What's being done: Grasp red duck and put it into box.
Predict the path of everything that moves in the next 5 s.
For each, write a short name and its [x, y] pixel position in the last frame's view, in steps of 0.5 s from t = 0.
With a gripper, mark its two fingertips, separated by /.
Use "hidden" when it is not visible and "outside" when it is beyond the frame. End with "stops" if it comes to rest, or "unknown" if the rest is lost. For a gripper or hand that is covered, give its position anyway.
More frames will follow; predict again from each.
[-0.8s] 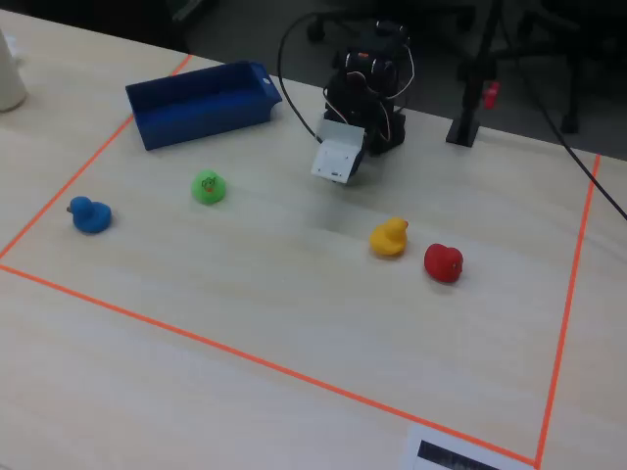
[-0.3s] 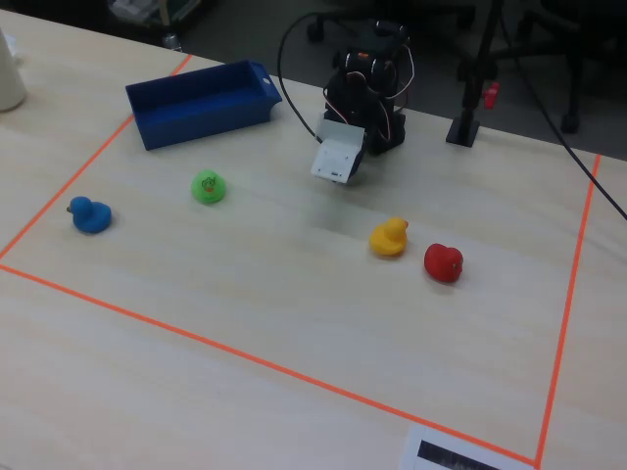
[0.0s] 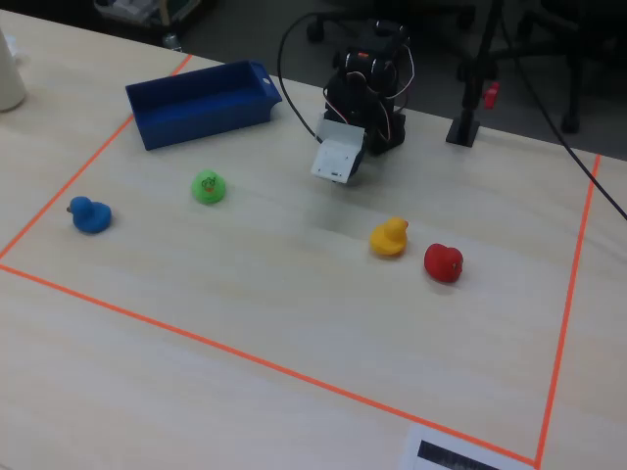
black robot gripper: [335, 182]/[344, 183] [335, 182]/[344, 183] [335, 182]/[344, 183] [335, 182]/[344, 183] [337, 184]/[346, 185] [369, 182]/[390, 181] [419, 194]/[449, 188] [435, 223]/[466, 215] [429, 255]/[461, 247] [435, 264]/[468, 258] [435, 266]/[466, 259]

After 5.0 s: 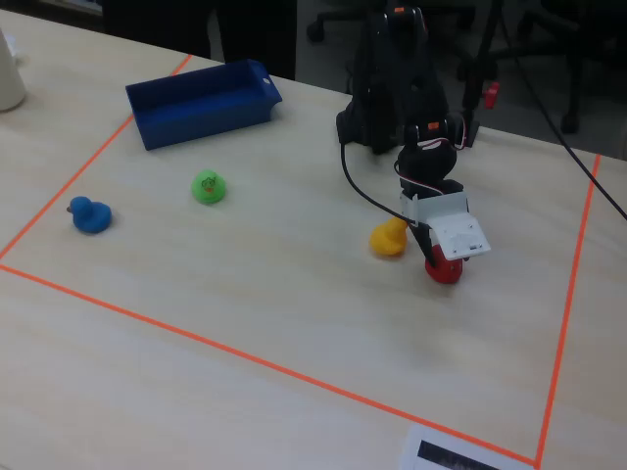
red rubber duck: [444, 264] [393, 238] [343, 212] [188, 113] [173, 74] [185, 74] [171, 97] [160, 110] [155, 117] stops
black robot gripper: [435, 266]/[466, 259] [383, 237]/[410, 234] [332, 208]/[354, 209] [182, 109]/[193, 103] [167, 74]/[176, 65] [178, 74]/[188, 65] [173, 74]/[188, 55] [163, 78]/[177, 62] [290, 133]/[300, 130] [334, 169]/[343, 170] [337, 178]/[347, 180]

